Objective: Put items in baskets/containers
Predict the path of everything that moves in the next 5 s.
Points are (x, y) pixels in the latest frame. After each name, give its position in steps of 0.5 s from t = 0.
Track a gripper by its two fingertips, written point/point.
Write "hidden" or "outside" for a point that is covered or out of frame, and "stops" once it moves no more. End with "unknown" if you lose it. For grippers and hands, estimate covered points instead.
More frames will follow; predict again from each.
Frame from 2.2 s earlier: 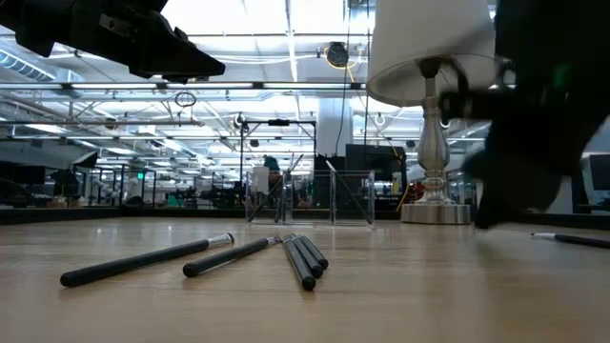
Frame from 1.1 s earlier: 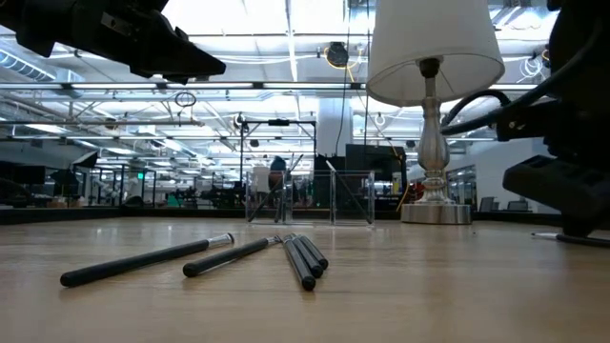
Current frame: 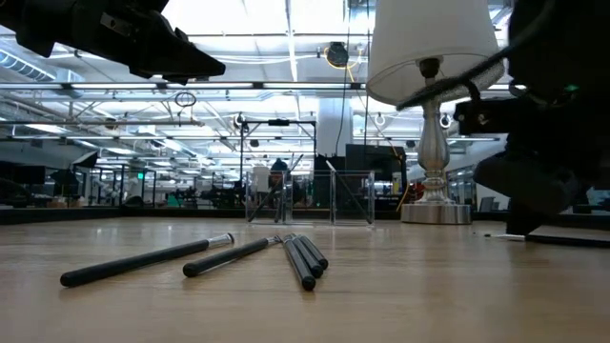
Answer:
thin black makeup brush: (564, 241) (566, 244) (565, 243) (564, 243) (563, 243) (561, 243) (545, 244) (544, 246) (544, 247) (555, 249) (559, 249)
robot's right gripper: (506, 223)/(506, 223) (493, 166)/(493, 166) (572, 142)/(572, 142) (550, 210)/(550, 210) (512, 228)/(512, 228) (493, 231)/(493, 231) (465, 230)/(465, 230) (495, 244)/(495, 244) (565, 263)/(565, 263) outside outside

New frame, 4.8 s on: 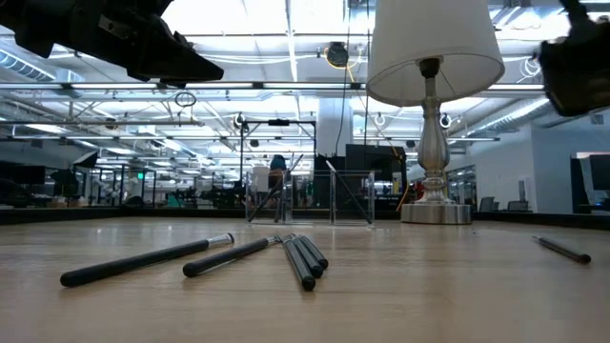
thin black makeup brush: (559, 249) (559, 249) (554, 248) (540, 247) (528, 245) (525, 244) stops
robot's right gripper: outside outside (560, 247)/(560, 247) (511, 242)/(511, 242) (470, 236)/(470, 236) (464, 221)/(464, 221) (458, 126)/(458, 126) (477, 142)/(480, 143) (507, 192)/(513, 186) (513, 234)/(516, 227) (547, 274)/(546, 265)

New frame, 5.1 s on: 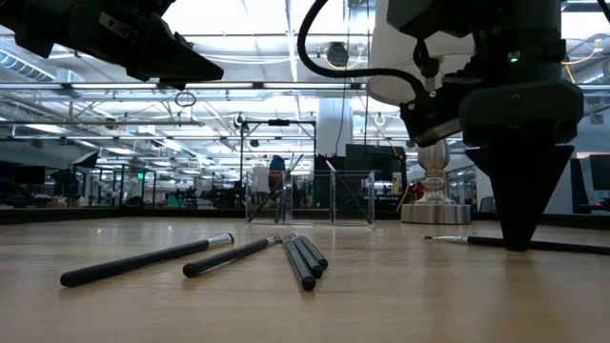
thin black makeup brush: (520, 244) (518, 244) (420, 101) (389, 58) (369, 47) (343, 53) (337, 91) (341, 131) (340, 150) (340, 156) (338, 156)
robot's left gripper: (220, 74)/(217, 73) (220, 74)/(218, 73) (221, 73)/(218, 72) (221, 76)/(218, 75) (224, 72)/(222, 71) (235, 20)/(233, 18) (246, 43)/(246, 42) stops
robot's right gripper: (552, 276)/(551, 269) (520, 246)/(520, 246) (392, 65)/(392, 65) (378, 44)/(378, 44) (368, 34)/(368, 34) (334, 28)/(334, 28) (339, 80)/(339, 80) (338, 117)/(338, 117) (337, 142)/(337, 142) (340, 146)/(340, 146) (338, 147)/(338, 147)

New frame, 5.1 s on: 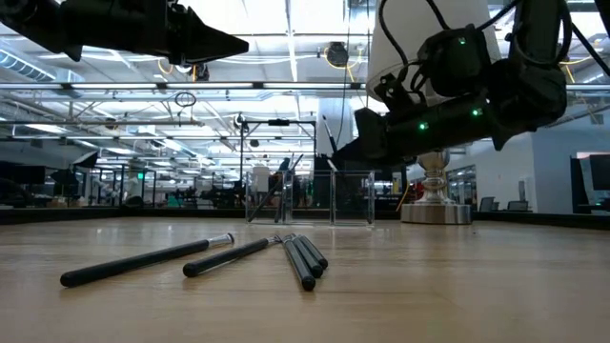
thin black makeup brush: (337, 156) (335, 166) (339, 178) (341, 183) (343, 186) stops
robot's left gripper: (246, 47)/(246, 46) (246, 47)/(246, 46) (246, 47)/(246, 46) (245, 58)/(244, 58) (232, 57)/(229, 54) (215, 56)/(212, 53) (219, 60)/(215, 57) stops
robot's right gripper: (336, 147)/(336, 147) (330, 155)/(331, 155) (329, 154)/(331, 154) (318, 71)/(322, 76) (293, 78)/(297, 83) (285, 123)/(285, 123) (297, 151)/(297, 151) (289, 178)/(289, 178) (277, 172)/(277, 172) (282, 196)/(282, 196) (294, 210)/(294, 210)

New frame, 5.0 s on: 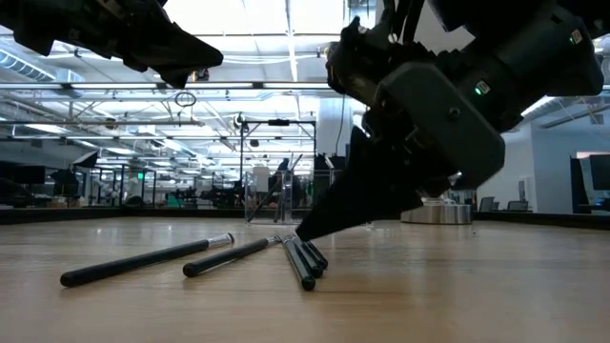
black makeup brush with silver ferrule: (311, 249) (394, 246) (452, 243) (488, 240) (517, 239) (537, 238) (521, 240) (461, 186) (322, 30) (292, 55) (258, 108)
robot's left gripper: (220, 60)/(217, 57) (219, 60)/(217, 57) (219, 60)/(216, 57) (218, 66)/(215, 63) (218, 66)/(215, 63) (218, 66)/(215, 63) (218, 66)/(215, 64) (218, 66)/(215, 63) (215, 71)/(212, 69) (171, 33)/(164, 30) (170, 34)/(164, 30)
robot's right gripper: (294, 210)/(294, 210) (309, 225)/(309, 225) (275, 97)/(275, 97) (469, 114)/(471, 117) (485, 188)/(510, 176) (526, 248)/(541, 237) (531, 252)/(532, 252) (445, 167)/(445, 167) (309, 6)/(309, 6) (287, 31)/(287, 31) (256, 96)/(256, 96)

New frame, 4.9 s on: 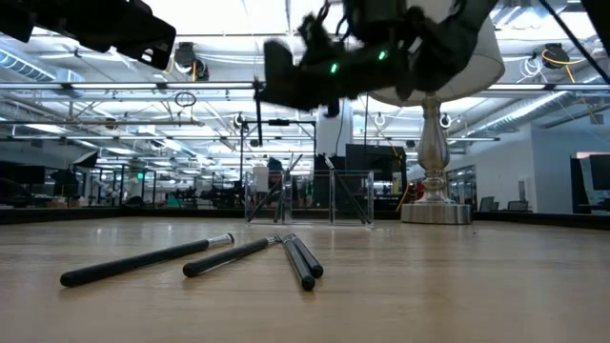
black makeup brush with silver ferrule: (258, 102) (259, 132) (260, 157) (262, 165) (265, 191) stops
robot's left gripper: (170, 33)/(163, 30) (170, 36)/(164, 32) (172, 32)/(166, 28) (175, 31)/(169, 28) (175, 37)/(169, 33) (210, 129)/(208, 129) (211, 164)/(210, 165) (210, 168)/(210, 169) (208, 173)/(209, 173) (210, 174)/(211, 174) (220, 187)/(221, 188)
robot's right gripper: (258, 88)/(258, 88) (264, 123)/(264, 123) (261, 145)/(261, 145) (256, 142)/(262, 144) (254, 87)/(260, 89) (349, 81)/(350, 81) (380, 140)/(380, 140) (393, 169)/(393, 169) (381, 176)/(381, 176) (384, 171)/(384, 171) (393, 179)/(393, 179)

